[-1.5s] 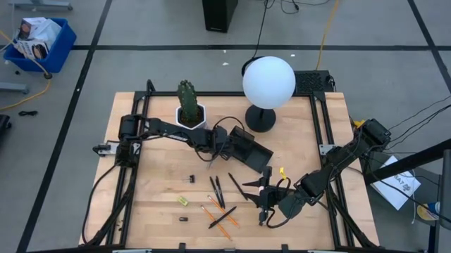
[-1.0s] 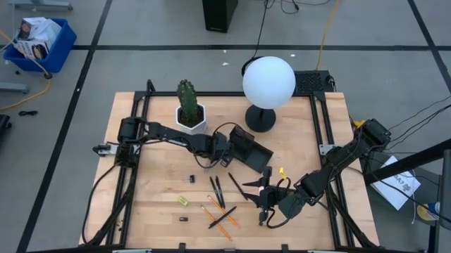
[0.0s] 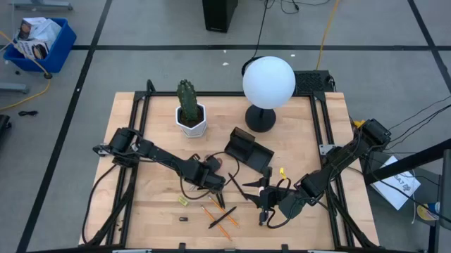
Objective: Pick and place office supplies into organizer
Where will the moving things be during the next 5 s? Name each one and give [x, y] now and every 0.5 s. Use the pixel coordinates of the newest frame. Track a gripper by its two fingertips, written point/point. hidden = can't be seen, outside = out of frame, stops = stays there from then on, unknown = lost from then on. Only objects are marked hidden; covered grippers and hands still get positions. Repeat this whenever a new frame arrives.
red-handled scissors: [215, 162] hidden hidden hidden hidden [230, 161] [240, 145] [247, 139] [238, 157] [227, 181] [226, 189]
black binder clip: [194, 157] hidden hidden hidden [169, 143] [169, 143] hidden hidden hidden hidden hidden
robot's left gripper: [207, 172]/[209, 175] [221, 172]/[223, 175] [218, 169]/[221, 172] [219, 171]/[219, 172] [221, 171]/[222, 172] [233, 165]/[234, 166] [247, 152]/[247, 153] [252, 143]/[252, 144] [232, 165]/[231, 166] [216, 193]/[215, 194] [217, 197]/[216, 198]
robot's right gripper: [242, 193]/[243, 185] [242, 193]/[243, 185] [242, 193]/[243, 185] [242, 193]/[243, 185] [242, 193]/[243, 185] [242, 193]/[243, 185] [243, 195]/[243, 187] [250, 191]/[252, 183] [253, 180]/[257, 173] [242, 188]/[243, 179] [234, 186]/[233, 178]

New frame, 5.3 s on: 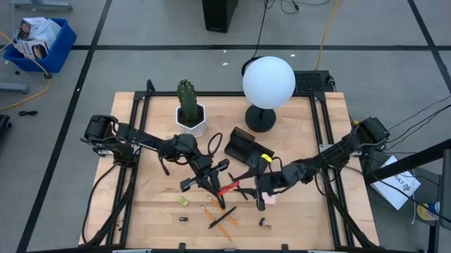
red-handled scissors: [228, 188] [228, 192] [231, 186] [235, 179] [240, 171] [242, 166] [243, 160] [247, 149] [248, 138] [245, 136] [242, 137]
robot's left gripper: [220, 196]/[218, 197] [221, 197]/[219, 198] [229, 189]/[220, 196] [229, 184]/[216, 194] [236, 168]/[225, 178] [237, 151]/[229, 161] [240, 156]/[235, 167] [234, 164]/[235, 177] [222, 168]/[226, 181] [221, 172]/[225, 186] [221, 172]/[225, 186]
robot's right gripper: [233, 188]/[232, 180] [233, 188]/[233, 186] [233, 186]/[233, 185] [243, 175]/[243, 173] [243, 169]/[243, 167] [243, 174]/[243, 173] [249, 158]/[250, 157] [253, 149]/[254, 148] [252, 138]/[252, 137] [248, 133]/[249, 132] [245, 134]/[246, 133]

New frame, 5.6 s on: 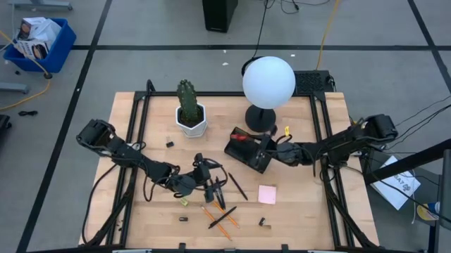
black binder clip: [264, 223] [264, 223] [264, 223] [264, 223] [264, 223] [264, 223] [264, 223] [263, 222] [261, 221] [253, 196] [245, 171]
robot's right gripper: [244, 138]/[246, 134] [248, 155]/[250, 151] [260, 200]/[259, 195] [272, 224]/[268, 216] [268, 223]/[263, 215] [265, 226]/[260, 217] [263, 227]/[259, 219] [262, 224]/[260, 221] [260, 222]/[259, 221] [248, 200]/[248, 200] [238, 167]/[238, 167]

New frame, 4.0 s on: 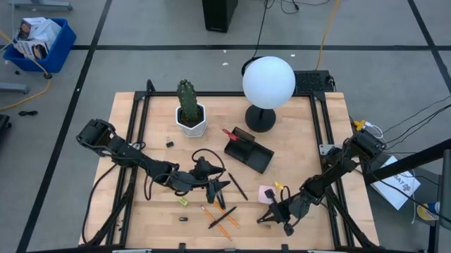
black binder clip: [261, 221] [253, 196] [245, 171] [239, 154] [239, 151] [239, 151] [239, 153] stops
robot's right gripper: [260, 222]/[259, 221] [248, 200]/[248, 200] [238, 167]/[238, 167] [237, 149]/[237, 149] [237, 148]/[237, 147] [238, 148]/[238, 148] [238, 149]/[238, 148] [238, 150]/[239, 145] [237, 163]/[237, 157] [243, 200]/[240, 194] [234, 212]/[231, 207]

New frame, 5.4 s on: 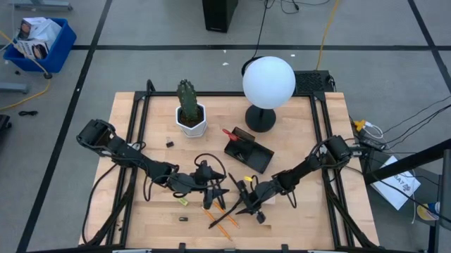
black pen: [223, 217] [223, 217] [223, 217] [223, 217] [221, 215] [221, 211] [221, 207] [228, 195] [231, 186] [230, 186] [234, 183]
robot's right gripper: [234, 213]/[231, 208] [234, 212]/[232, 207] [233, 210]/[231, 205] [232, 210]/[230, 206] [232, 208]/[231, 206] [229, 207]/[229, 206] [233, 200]/[232, 199] [239, 196]/[239, 195] [244, 186]/[244, 185] stops

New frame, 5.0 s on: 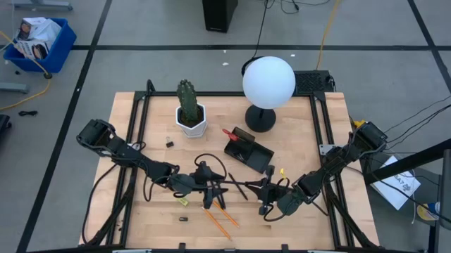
black pen: [234, 183] [234, 183] [233, 184] [232, 185] [232, 185] [232, 184] [233, 169] [233, 152] [233, 143] hidden hidden
robot's left gripper: [226, 178]/[228, 190] [227, 182]/[228, 186] [227, 182]/[227, 185] [227, 183]/[227, 186] [227, 183]/[227, 185] [228, 182]/[228, 184] [229, 174]/[230, 176] [231, 152]/[232, 153] [232, 139]/[232, 140] [234, 139]/[235, 140] [235, 134]/[237, 136]
robot's right gripper: [245, 184]/[245, 183] [245, 184]/[245, 183] [245, 185]/[245, 184] [244, 187]/[244, 186] [244, 186]/[244, 185] [244, 188]/[244, 183] [257, 191]/[258, 183] [263, 197]/[263, 189] stops

